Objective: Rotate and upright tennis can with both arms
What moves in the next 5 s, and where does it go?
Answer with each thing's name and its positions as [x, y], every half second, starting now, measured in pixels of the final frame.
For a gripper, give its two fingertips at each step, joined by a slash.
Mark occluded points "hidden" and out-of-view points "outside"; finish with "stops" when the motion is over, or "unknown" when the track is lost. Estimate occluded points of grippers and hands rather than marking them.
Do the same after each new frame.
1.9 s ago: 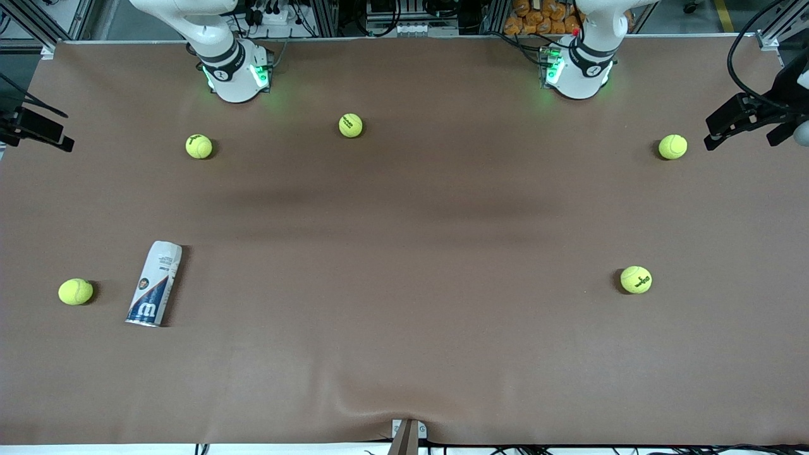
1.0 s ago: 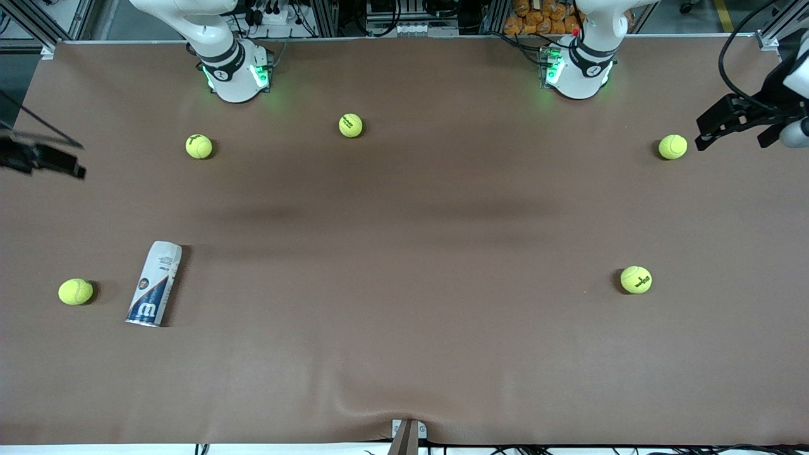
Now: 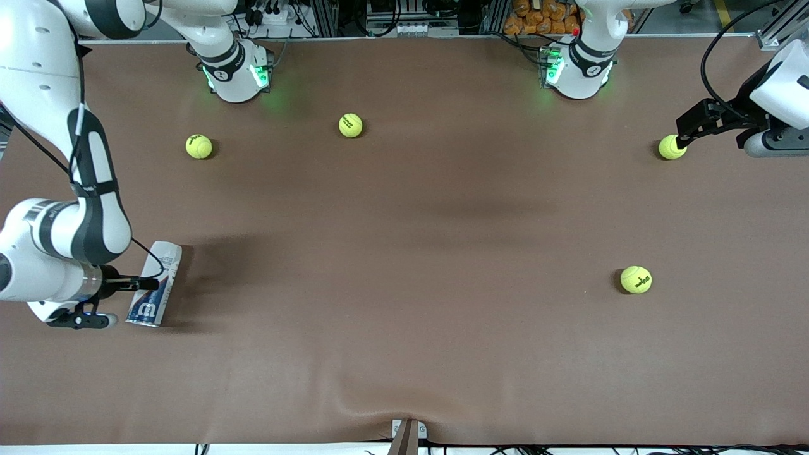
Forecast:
white and blue tennis can: [154, 283] [154, 283] [160, 283] [213, 281] [267, 280] [340, 259] [386, 247] [393, 248] [393, 246] [393, 240] [393, 234]
robot's left gripper: [680, 145]/[736, 143] [685, 142]/[743, 141] [689, 139]/[748, 138] [692, 140]/[750, 138] [697, 142]/[756, 139] [702, 144]/[761, 141] [702, 144]/[761, 141] [702, 145]/[761, 142] [654, 186]/[704, 186] [554, 245]/[589, 248] [491, 252]/[515, 248]
robot's right gripper: [118, 284]/[154, 286] [134, 288]/[168, 289] [141, 289]/[169, 287] [153, 302]/[180, 294] [243, 289]/[264, 266] [337, 275]/[346, 246] [395, 260]/[393, 233] [397, 264]/[396, 235] [342, 285]/[355, 252] [219, 283]/[250, 251] [131, 245]/[173, 222]

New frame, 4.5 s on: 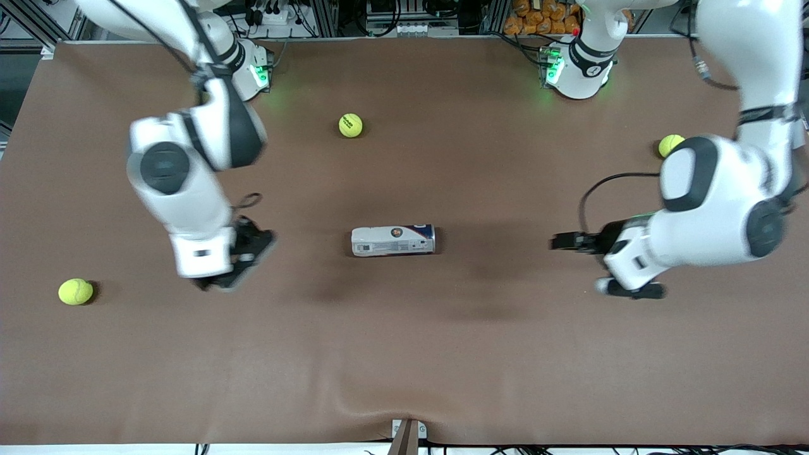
white and blue tennis can: [393, 240] [393, 234] [393, 228] [391, 229] [388, 239] [384, 248] [390, 262] [406, 271] [414, 261] [417, 241] [415, 220]
robot's left gripper: [552, 245]/[587, 249] [490, 252]/[514, 248] [453, 245]/[469, 240] [439, 234]/[450, 230] [421, 225]/[430, 221] [405, 236]/[408, 232] [420, 271]/[420, 270] [447, 284]/[447, 282] [451, 269]/[452, 267] [425, 243]/[427, 242] [402, 212]/[404, 212]
robot's right gripper: [217, 283]/[248, 250] [130, 244]/[172, 222] [108, 212]/[153, 203] [56, 171]/[103, 174] [25, 138]/[76, 146] [25, 138]/[75, 145] [23, 138]/[74, 143] [23, 139]/[74, 144] [11, 142]/[66, 148] stops

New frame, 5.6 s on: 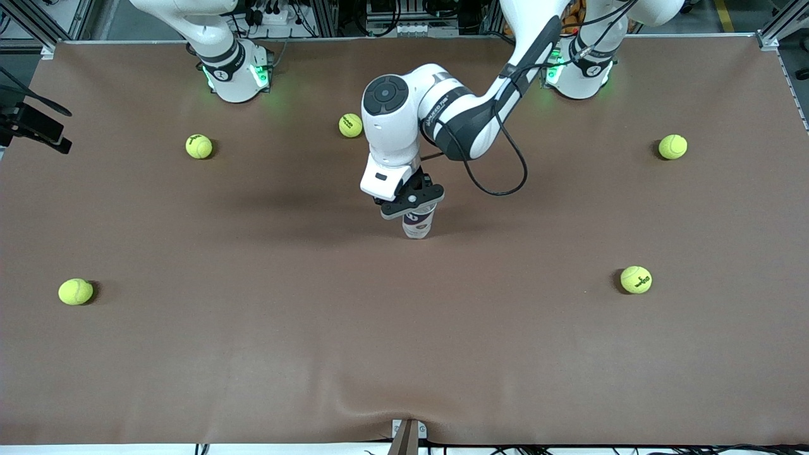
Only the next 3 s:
robot's left gripper: [403, 208]/[405, 207] [391, 210]/[417, 200] [451, 188]/[495, 169] [595, 164]/[647, 147] [705, 147]/[756, 136] [691, 139]/[740, 131] unknown

